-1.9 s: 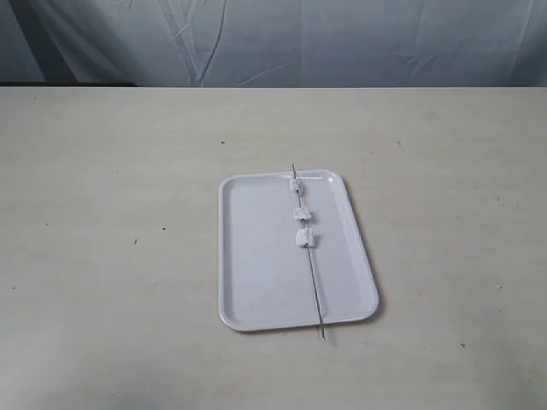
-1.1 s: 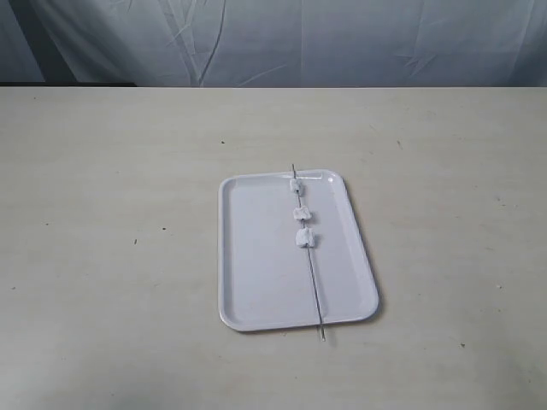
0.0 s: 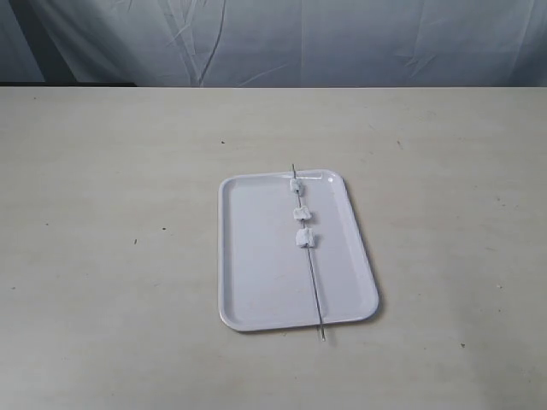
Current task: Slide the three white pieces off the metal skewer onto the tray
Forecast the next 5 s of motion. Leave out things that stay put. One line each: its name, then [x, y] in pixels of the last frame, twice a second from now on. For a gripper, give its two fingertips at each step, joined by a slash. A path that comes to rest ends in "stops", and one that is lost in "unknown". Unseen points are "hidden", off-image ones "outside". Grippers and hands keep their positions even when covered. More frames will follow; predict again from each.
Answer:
metal skewer: [309, 252] [309, 252] [309, 252] [309, 252] [309, 252] [309, 252] [309, 252] [309, 252] [306, 252] [296, 243] [294, 212]
white piece: [296, 185] [296, 185] [296, 185] [296, 185] [296, 185] [296, 185] [296, 185] hidden hidden hidden [264, 137]
white piece: [302, 214] [302, 214] [302, 214] [302, 214] [302, 214] [302, 214] [302, 214] [302, 214] [298, 214] [283, 205] [279, 169]
white piece: [305, 237] [305, 237] [305, 237] [305, 237] [305, 237] [305, 237] hidden hidden hidden hidden [288, 194]
robot's left gripper: outside outside outside outside [175, 116]/[193, 111] [221, 187]/[241, 178] [225, 188]/[245, 179] [226, 189]/[246, 179] [228, 190]/[247, 180] [228, 190]/[247, 181] [236, 172]/[254, 158]
robot's right gripper: outside outside outside outside [348, 186]/[379, 191] [308, 269]/[339, 264] [296, 280]/[326, 276] [287, 288]/[317, 282] [299, 283]/[308, 282] [301, 278]/[302, 278] [313, 253]/[314, 252]

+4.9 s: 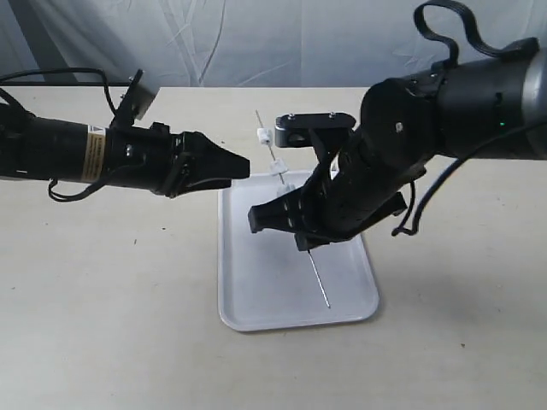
metal skewer: [292, 209] [300, 221] [308, 232] [313, 241] [312, 240] [311, 239] [311, 235] [312, 233] [312, 231] [314, 245] [316, 259]
white piece: [264, 137] hidden hidden hidden hidden [274, 154] [274, 148] [276, 143] [277, 139] [274, 137] [271, 135]
white piece: [278, 167] [283, 177] [289, 186] [293, 193] [291, 190] [289, 188] [290, 184] [292, 181] [293, 180] [295, 194] [298, 207]
white piece: [286, 192] [293, 203] [300, 215] [306, 223] [304, 222] [302, 221] [303, 217] [303, 215] [304, 214] [306, 228] [308, 242]
robot's left gripper: [234, 180]/[252, 168] [264, 164]/[283, 146] [271, 174]/[292, 158] [266, 171]/[287, 155] [273, 166]/[290, 153] [271, 162]/[287, 149] [276, 158]/[283, 152] [279, 153]/[285, 146] [281, 148]/[283, 146] [283, 137]/[284, 136] [273, 139]/[274, 138]
robot's right gripper: [301, 243]/[303, 243] [328, 279]/[330, 279] [323, 281]/[325, 281] [323, 279]/[324, 279] [319, 275]/[320, 275] [320, 276]/[321, 276] [321, 274]/[323, 274] [320, 276]/[321, 275] [319, 275]/[321, 275] [320, 295]/[321, 295] [327, 316]/[329, 315]

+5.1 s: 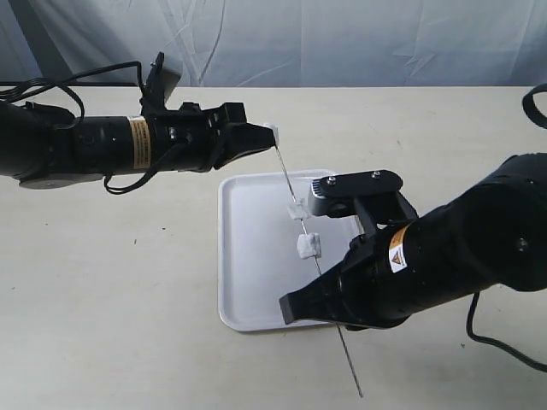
metal skewer: [316, 261] [323, 265] [330, 269] [338, 273] [338, 266] [330, 218] [323, 215] [313, 213] [310, 210] [310, 211] [300, 241]
white piece: [271, 135] [272, 165] [274, 195] [275, 225] [294, 235] stops
white piece: [298, 210] [307, 215] [315, 220] [324, 225] [325, 213] [322, 167] [317, 163] [310, 161] [308, 160] [310, 159] [308, 145]
white piece: [309, 245] [317, 252] [325, 259] [333, 266] [333, 255] [327, 206] [319, 202] [311, 200] [308, 199] [309, 200] [301, 230]
robot's left gripper: [273, 139]/[274, 138] [257, 121]/[257, 120] [256, 195]/[258, 195] [277, 232]/[279, 231] [289, 214]/[305, 204] [282, 161]/[290, 146] [304, 156]/[314, 141] [300, 162]/[312, 150] [303, 160]/[309, 154] [306, 156]/[307, 155] [311, 156]/[311, 156]
robot's right gripper: [327, 316]/[329, 316] [360, 375]/[361, 375] [350, 348]/[351, 347] [347, 338]/[349, 338] [347, 326]/[349, 326] [334, 273]/[335, 272] [322, 265]/[323, 265] [313, 271]/[314, 271] [308, 267]/[309, 267] [308, 267]/[309, 267] [279, 297]/[281, 297]

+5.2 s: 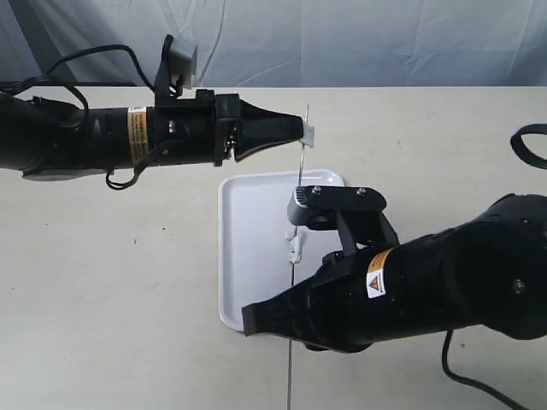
metal skewer: [294, 261] [302, 267] [307, 268] [305, 253] [315, 220] [333, 154] [331, 156] [331, 157] [331, 159] [327, 158] [314, 155]
white piece: [306, 135] [271, 161] [246, 192] [260, 243] [272, 242] stops
white piece: [296, 250] [302, 261] [307, 266] [304, 249] [315, 221] [333, 159] [331, 161] [331, 160] [331, 159] [326, 158] [314, 152]
robot's left gripper: [302, 128]/[303, 127] [268, 108]/[268, 108] [246, 193]/[247, 193] [261, 242]/[266, 241] [279, 209]/[288, 200] [289, 155]/[296, 150] [310, 178]/[318, 176] [318, 165]/[326, 162] [319, 161]/[327, 159] [320, 157]/[326, 155] [320, 156]/[326, 155]
robot's right gripper: [284, 327]/[286, 326] [314, 370]/[316, 369] [305, 345]/[307, 344] [299, 325]/[301, 324] [309, 290]/[311, 290] [323, 235]/[325, 235] [324, 235]/[325, 235] [320, 236]/[321, 236] [317, 237]/[318, 237] [315, 238]/[317, 238] [302, 232]/[303, 232]

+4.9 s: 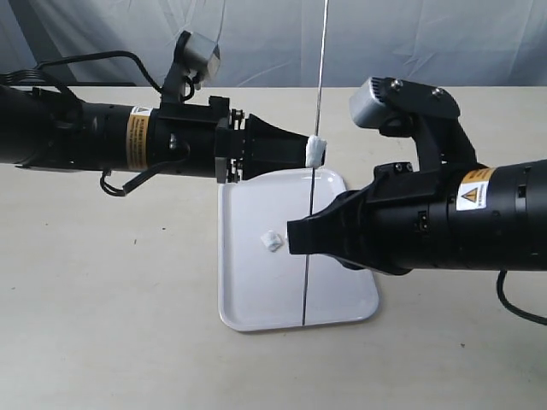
metal skewer: [315, 155] [314, 154] [332, 143] [338, 147] [341, 150] [340, 155] [341, 156] [340, 157] stops
white piece: [315, 152] [313, 154] [332, 143] [336, 154] [339, 162] [340, 167] [338, 168] stops
robot's left gripper: [320, 155]/[326, 154] [331, 163]/[338, 162] [302, 149]/[307, 147] [285, 137]/[293, 130] [321, 157]/[328, 158] [329, 163]/[337, 167] [332, 166]/[340, 170] [335, 167]/[337, 169] [330, 172]/[333, 174] [328, 170]/[337, 178] [322, 164]/[335, 172]
robot's right gripper: [302, 232]/[304, 232] [300, 233]/[302, 233] [303, 223]/[305, 223] [318, 231]/[319, 231] [314, 238]/[315, 238] [307, 242]/[308, 242] [306, 244]/[307, 244] stops

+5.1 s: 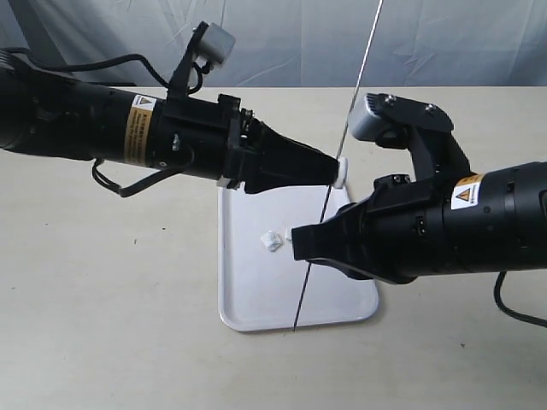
metal skewer: [339, 161] [318, 174] [314, 170] [314, 163] [315, 156] [319, 165] [326, 219] [334, 251] [344, 184] [321, 196] [310, 212]
white piece: [338, 173] [320, 173] [316, 169] [316, 163] [320, 156] [322, 140] [320, 90] [256, 43] [272, 192] [267, 217] [265, 229]
robot's left gripper: [322, 165]/[336, 174] [322, 173]/[336, 181] [300, 143]/[309, 143] [307, 156]/[316, 156] [312, 161]/[317, 162] [316, 150]/[317, 150] [314, 92]/[315, 91] [255, 53]/[256, 52] [273, 196]/[274, 197] [266, 225]/[268, 226] [257, 229]/[272, 234]
robot's right gripper: [306, 250]/[308, 250] [307, 257]/[309, 256] [306, 248]/[308, 248] [305, 243]/[307, 243] [305, 236]/[306, 236] [305, 232]/[306, 232] [323, 296]/[325, 296] [331, 319]/[333, 319] [335, 255]/[336, 255] [316, 243]/[317, 243] [313, 270]/[315, 270]

